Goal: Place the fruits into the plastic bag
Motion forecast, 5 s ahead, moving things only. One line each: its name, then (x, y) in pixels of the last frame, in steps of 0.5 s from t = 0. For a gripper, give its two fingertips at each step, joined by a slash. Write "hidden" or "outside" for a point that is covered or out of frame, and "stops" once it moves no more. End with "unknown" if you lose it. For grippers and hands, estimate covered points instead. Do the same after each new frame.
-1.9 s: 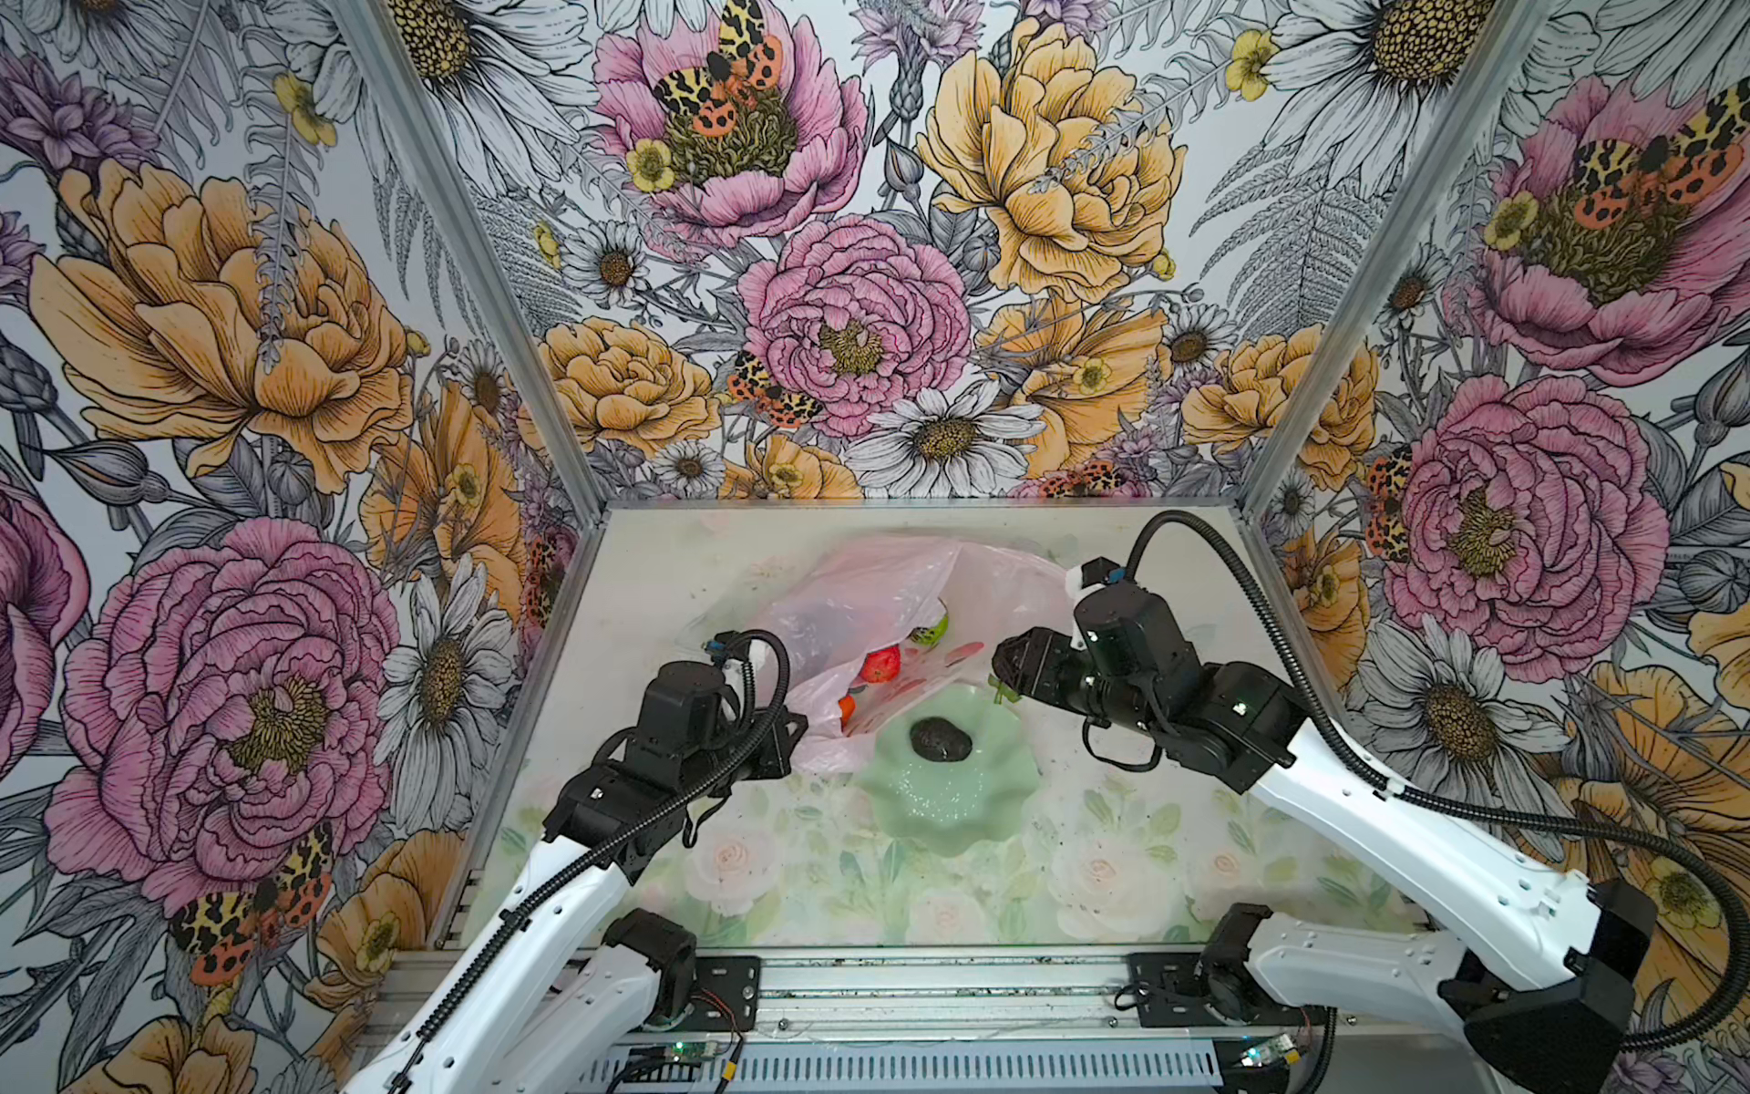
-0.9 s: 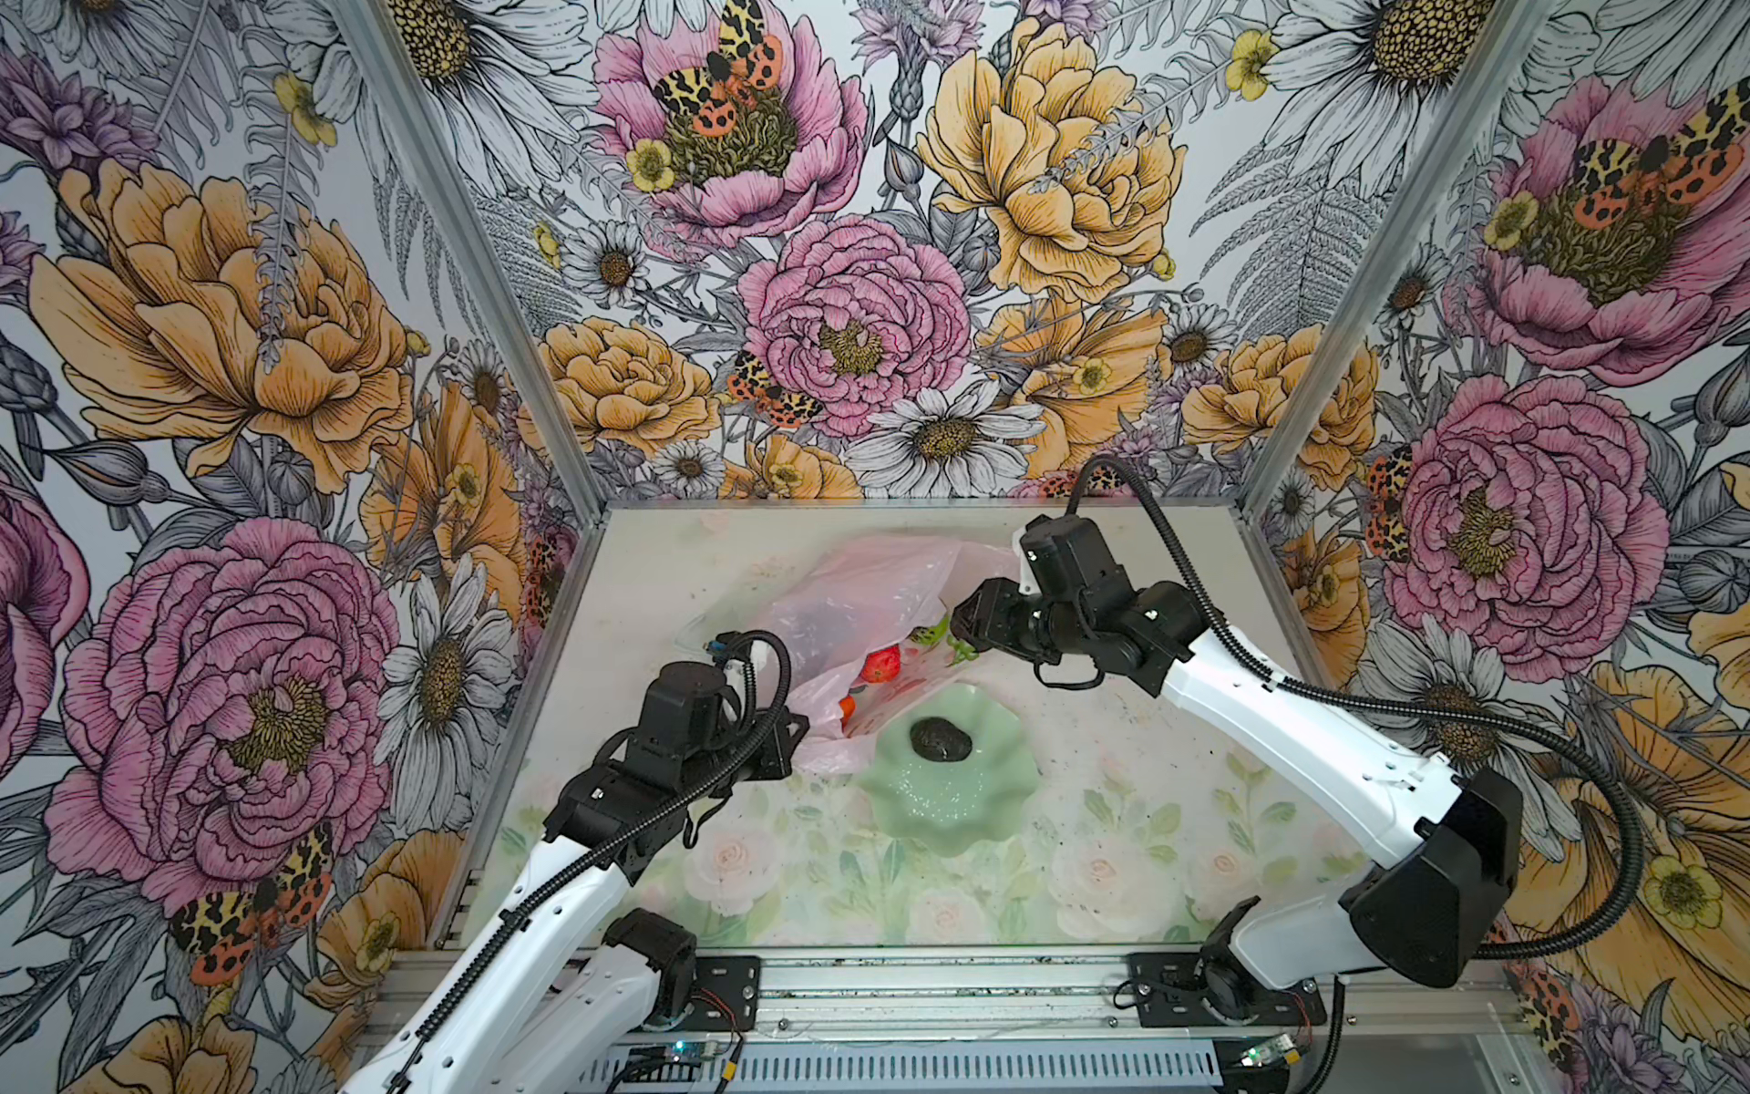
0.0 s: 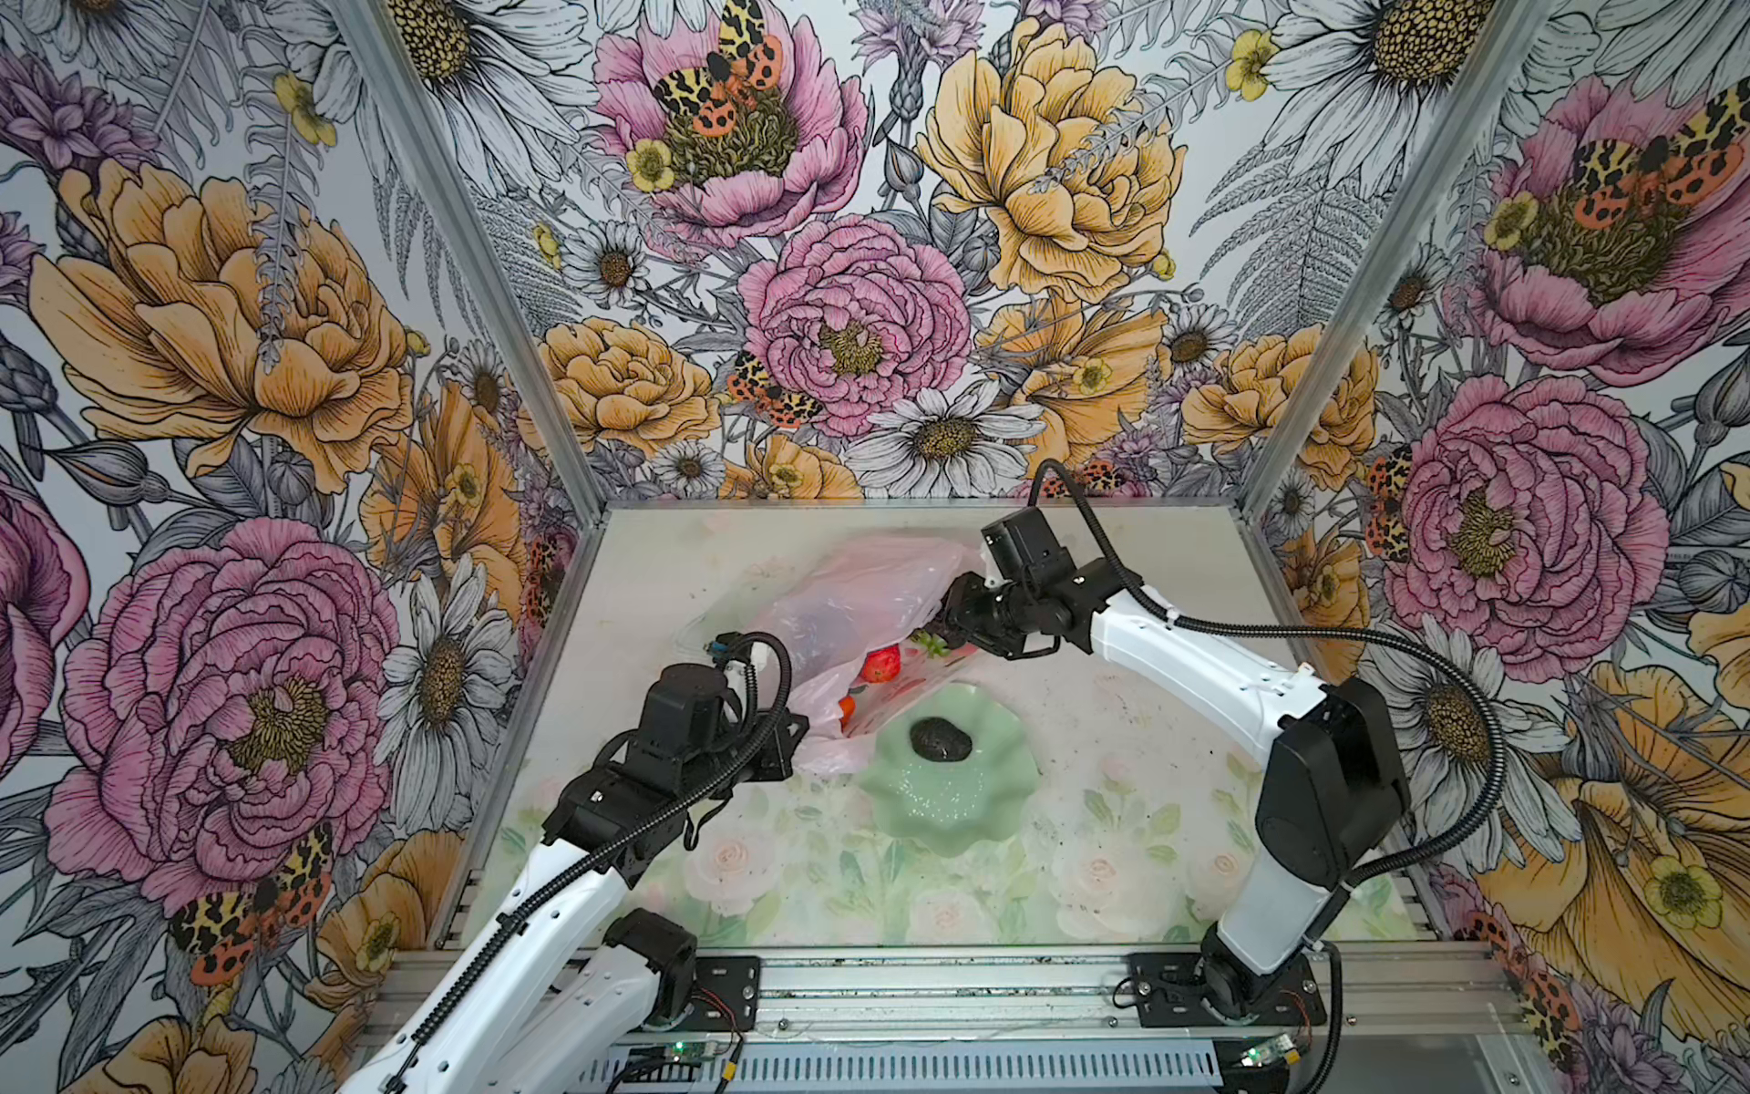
pink plastic bag: (880, 637) (875, 637) (867, 637) (859, 637) (855, 643) stops
dark brown round fruit: (962, 604) (930, 599) (912, 593) (894, 588) (897, 585) hidden hidden hidden hidden hidden hidden
robot's right gripper: (930, 617)/(958, 632) (891, 614)/(916, 631) (873, 595)/(894, 616) (864, 572)/(880, 597) (869, 563)/(882, 589) (867, 560)/(886, 597) (861, 550)/(888, 603) (861, 560)/(888, 613) (848, 550)/(878, 602) (839, 540)/(869, 591) (841, 536)/(873, 590)

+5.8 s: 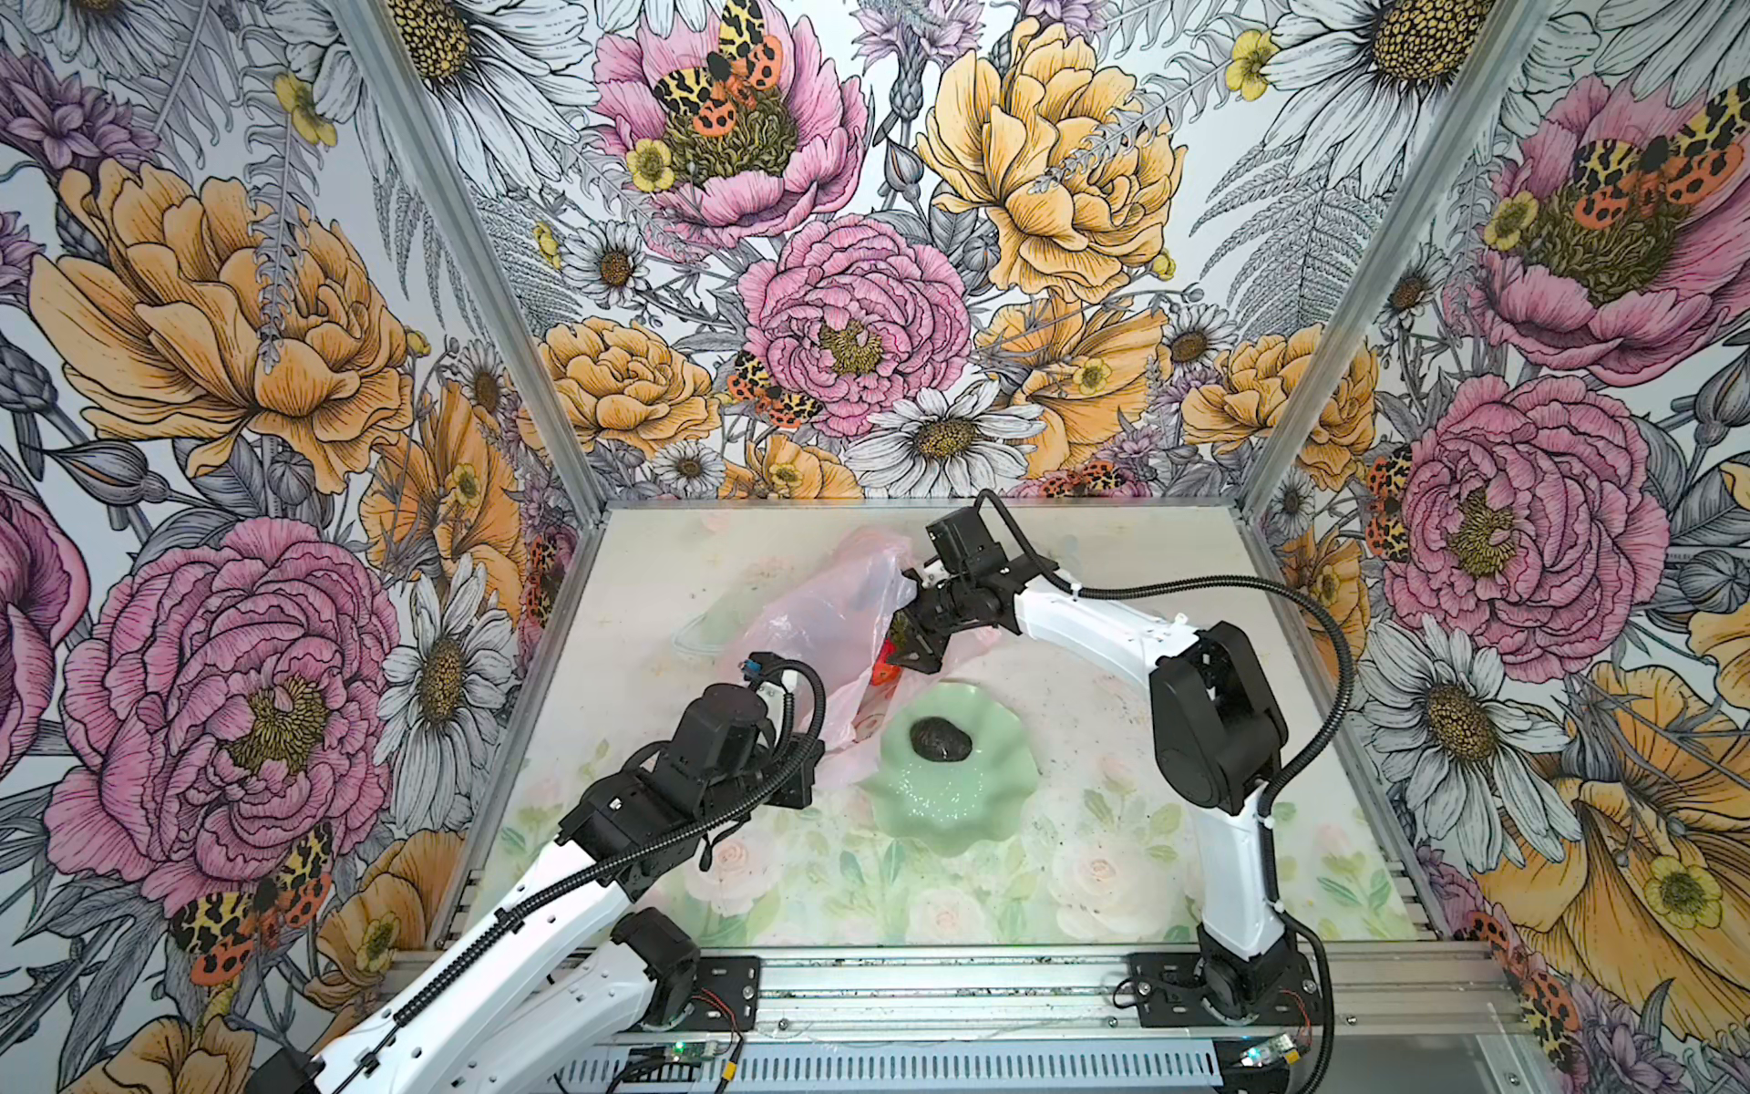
robot's right gripper: (846, 606)/(887, 658) (860, 628)/(904, 677) (876, 635)/(924, 682) (889, 644)/(945, 687) (919, 636)/(982, 669) (963, 605)/(1036, 614) (1032, 553)/(1117, 535) (989, 667)/(1037, 589) (976, 730)/(1012, 657) (964, 765)/(1001, 705) (938, 764)/(975, 714)

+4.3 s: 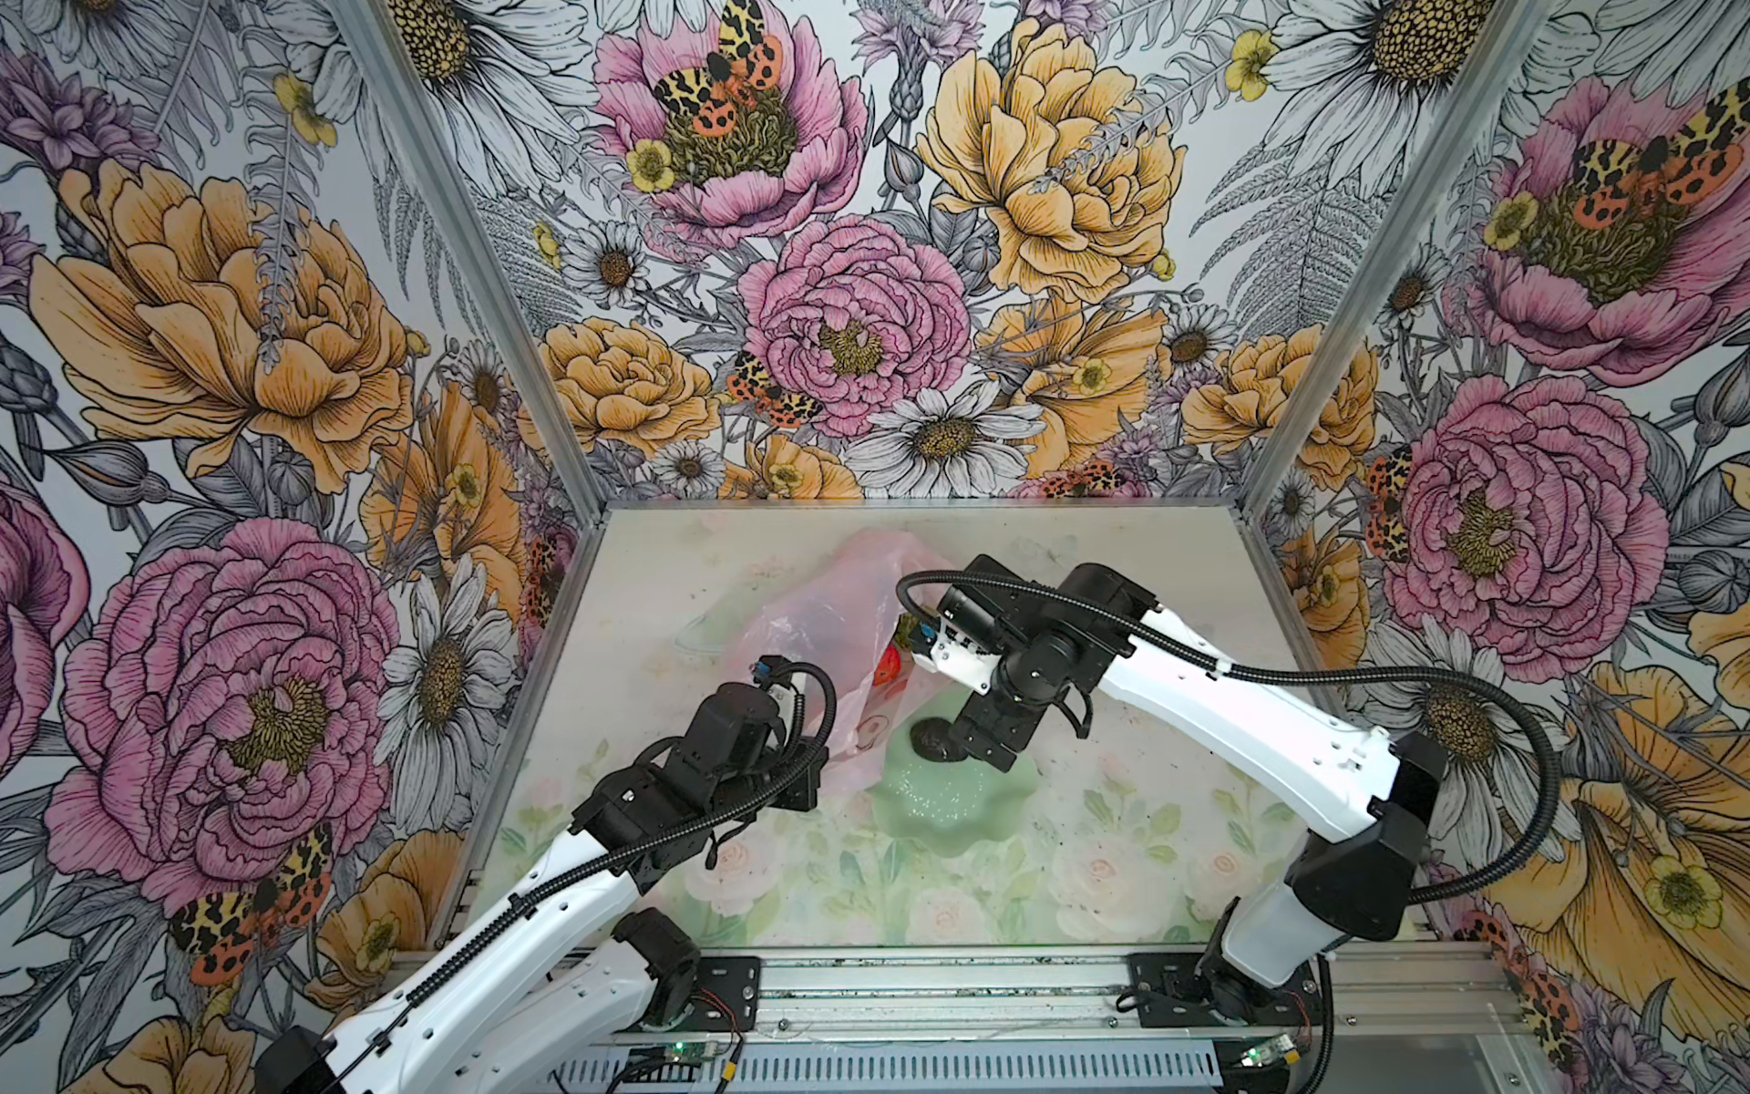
dark avocado: (941, 738) (941, 738) (941, 738) (941, 738) (941, 738) (938, 740) (934, 743) (934, 742) (938, 738) (947, 712) (955, 686)
robot's right gripper: (972, 751)/(1009, 686) (948, 764)/(985, 711) (929, 765)/(965, 717) (923, 768)/(958, 724) (931, 770)/(966, 730) (924, 773)/(958, 736) (911, 774)/(952, 734) (914, 768)/(945, 738) (924, 758)/(950, 736) (934, 739)/(962, 720) (943, 713)/(974, 698)

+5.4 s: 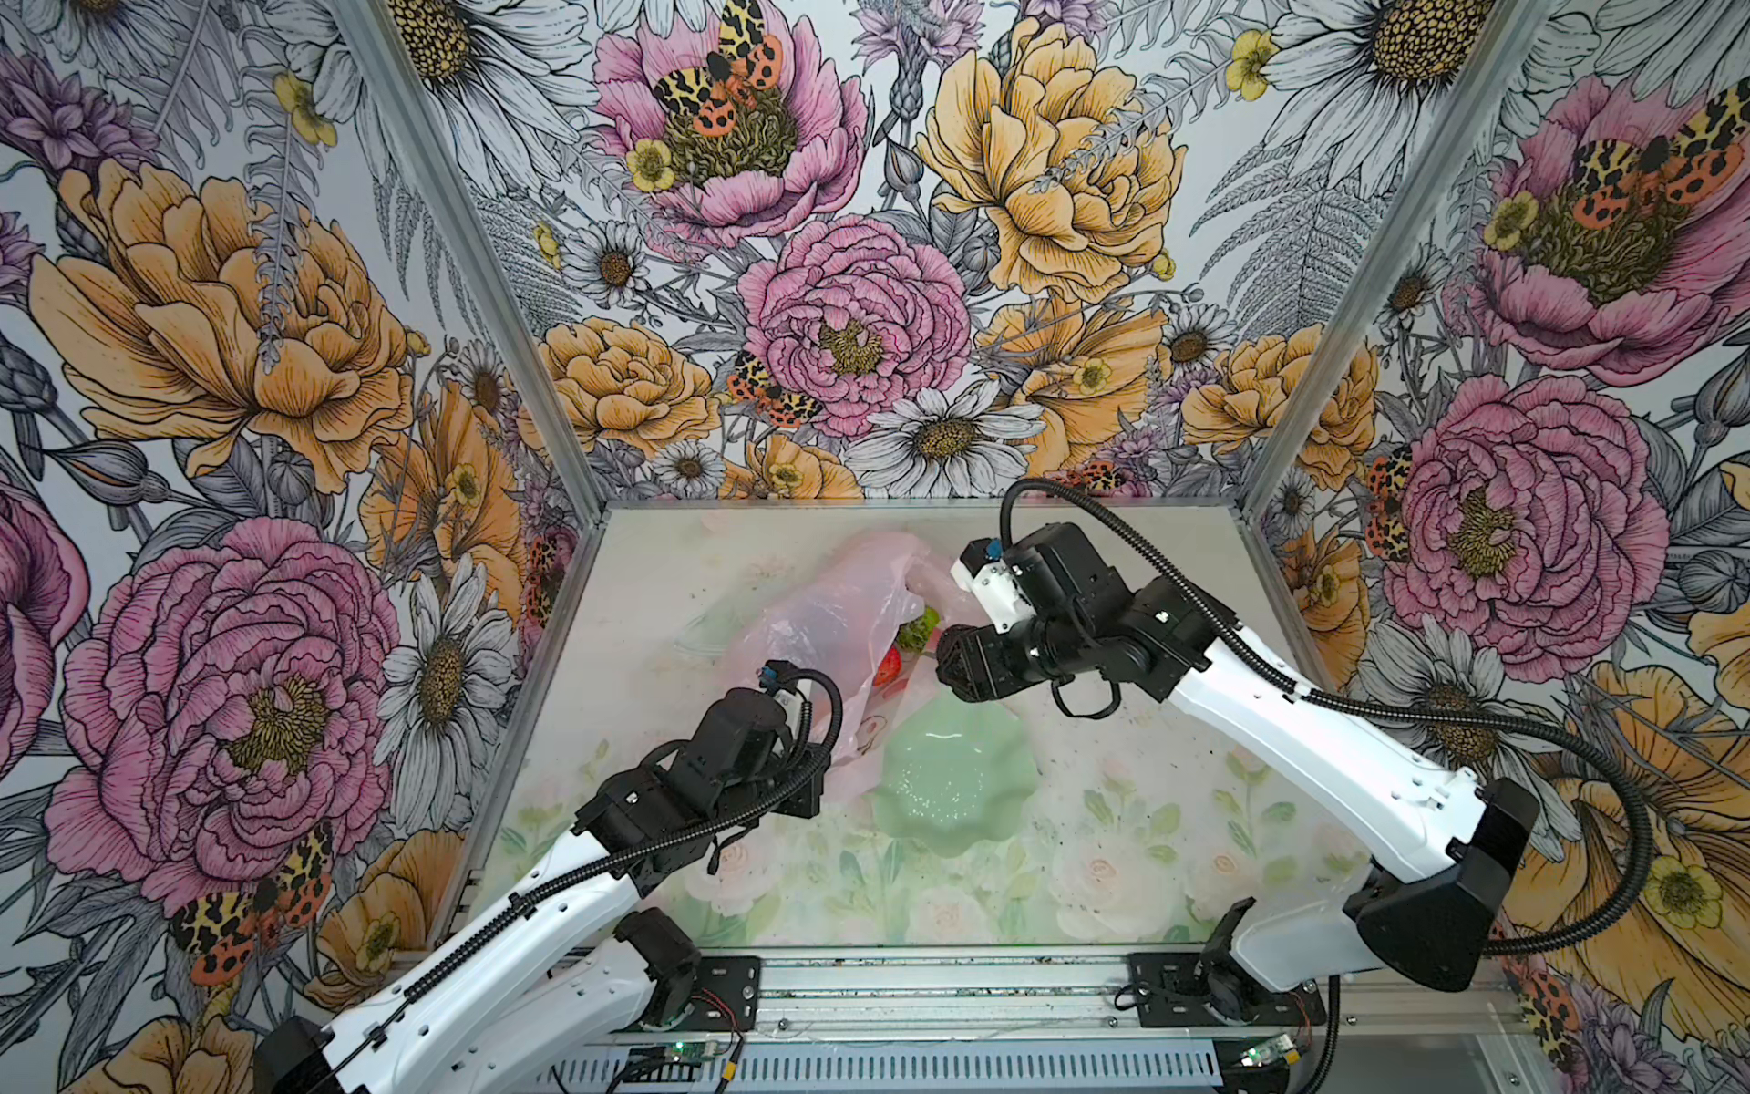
pink plastic bag: (859, 645) (859, 645) (856, 640) (850, 633) (841, 637) (835, 636) (827, 635) stops
dark avocado: (962, 665) (968, 618) (994, 589) (985, 606) (925, 616) (860, 622) (797, 628) (766, 638) (766, 647) (776, 655) (786, 663)
red fruit: (883, 662) (883, 662) (878, 661) (865, 662) (853, 669) (850, 668) (850, 665) (841, 668) hidden hidden hidden
robot's left gripper: (827, 760)/(828, 760) (827, 760)/(828, 760) (827, 760)/(828, 760) (787, 701)/(789, 701) (787, 702)/(789, 702) (787, 700)/(788, 700) (757, 685)/(758, 685) (739, 680)/(740, 679) (733, 691)/(734, 690) (732, 704)/(733, 703) (736, 708)/(738, 708)
robot's right gripper: (941, 674)/(973, 663) (938, 619)/(969, 617) (973, 579)/(992, 597) (975, 581)/(982, 611) (905, 608)/(915, 637) (846, 594)/(858, 624) (777, 609)/(790, 637) (733, 632)/(748, 660) (720, 647)/(736, 674) (725, 670)/(743, 695) (728, 681)/(748, 705)

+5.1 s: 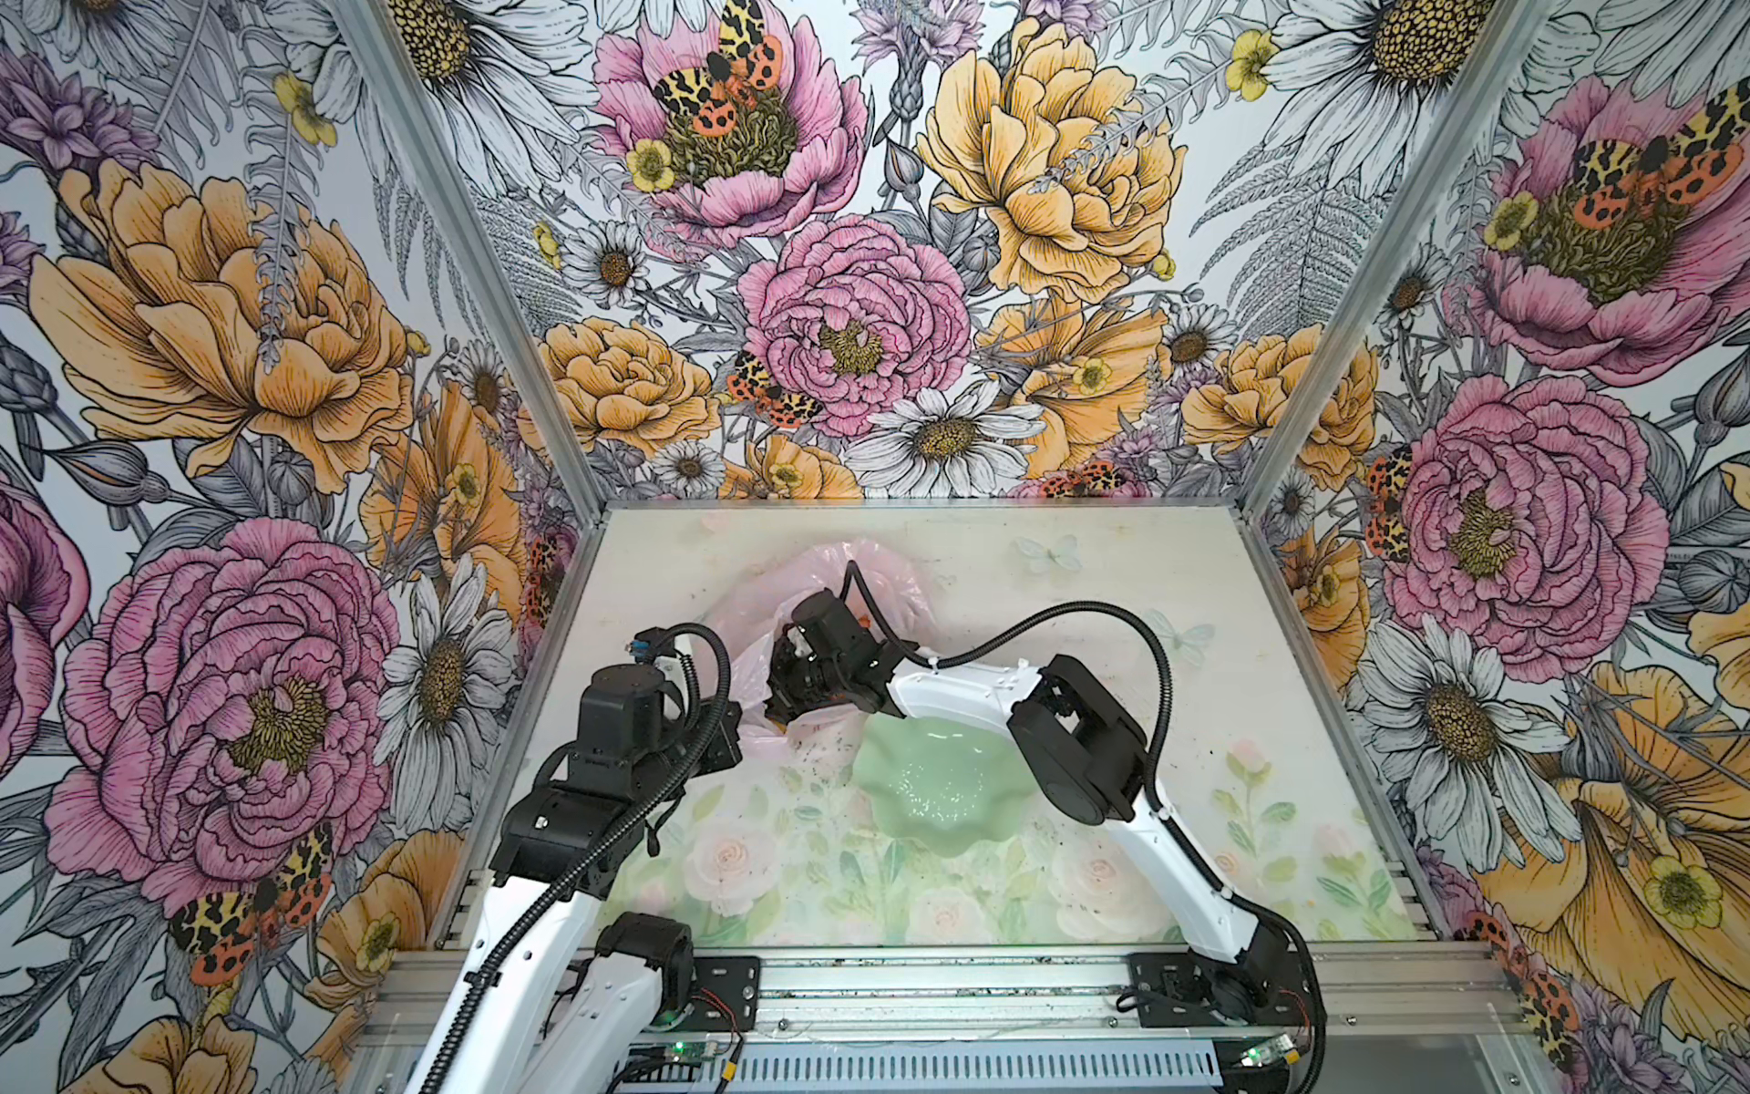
dark avocado: (787, 665) (797, 668) (801, 670) hidden hidden (823, 626) stops
robot's right gripper: (728, 683)/(747, 707) (723, 681)/(749, 711) (724, 673)/(754, 709) (741, 676)/(775, 713) (763, 677)/(807, 718) (812, 634)/(858, 673) (828, 630)/(875, 669) (836, 615)/(887, 645) (862, 583)/(924, 591) (893, 583)/(960, 575) (935, 578)/(1003, 547)

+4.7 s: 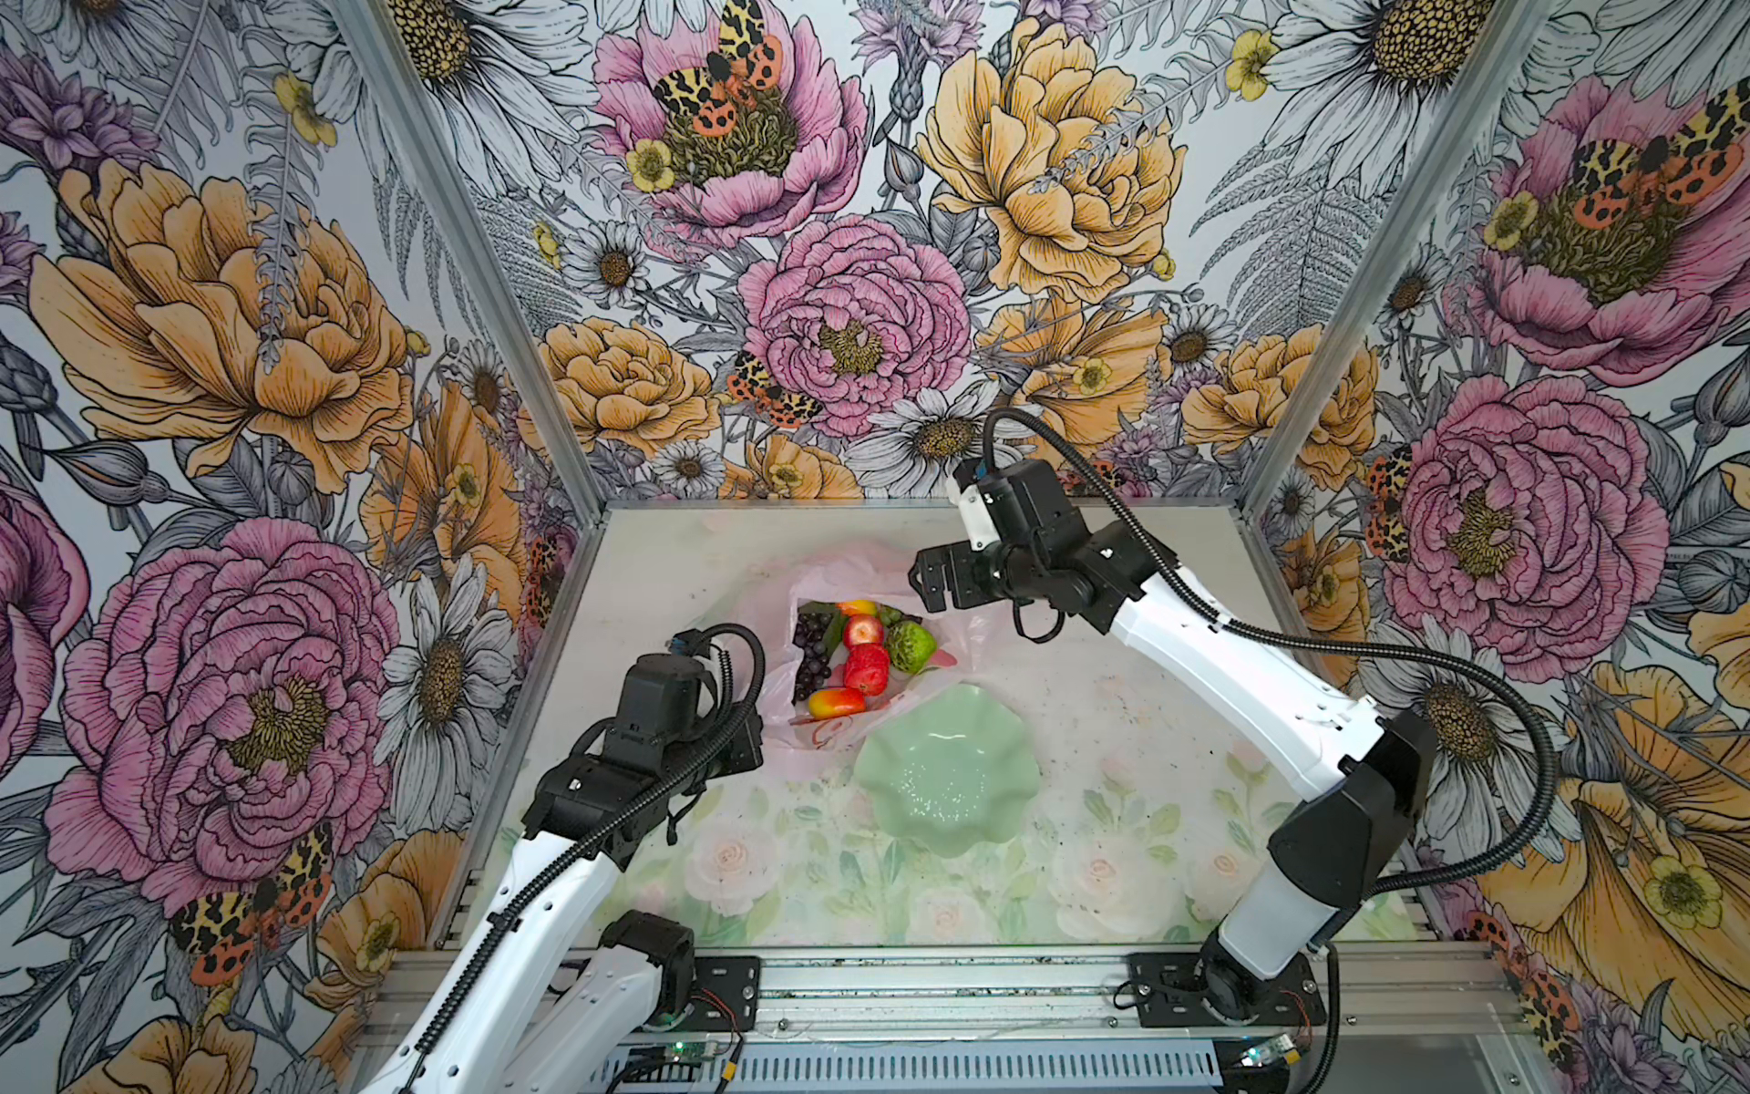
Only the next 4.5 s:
pink plastic bag: (845, 648) (845, 648) (845, 648) (849, 648) (851, 648) (852, 648) (853, 648) (843, 645) (824, 627) (809, 591)
red fruit: (864, 670) (864, 670) (864, 670) (864, 670) (864, 670) (864, 670) (864, 670) (859, 669) (846, 660) (818, 643)
bumpy green fruit: (911, 645) (911, 645) (911, 645) (911, 645) (911, 645) (911, 645) (910, 645) (897, 634) (875, 624) (845, 615)
robot's left gripper: (759, 723)/(760, 723) (760, 724)/(761, 724) (760, 724)/(761, 724) (760, 725)/(762, 725) (761, 726)/(763, 725) (761, 726)/(763, 726) (761, 726)/(763, 726) (755, 722)/(757, 722) (740, 707)/(742, 706) (734, 639)/(735, 638)
robot's right gripper: (911, 578)/(980, 562) (955, 596)/(1019, 552) (972, 638)/(1021, 585) (964, 636)/(1006, 588) (975, 613)/(1000, 587) (983, 600)/(985, 598) (965, 581)/(966, 580) (931, 558)/(932, 558) (900, 537)/(901, 537) (886, 489)/(888, 489)

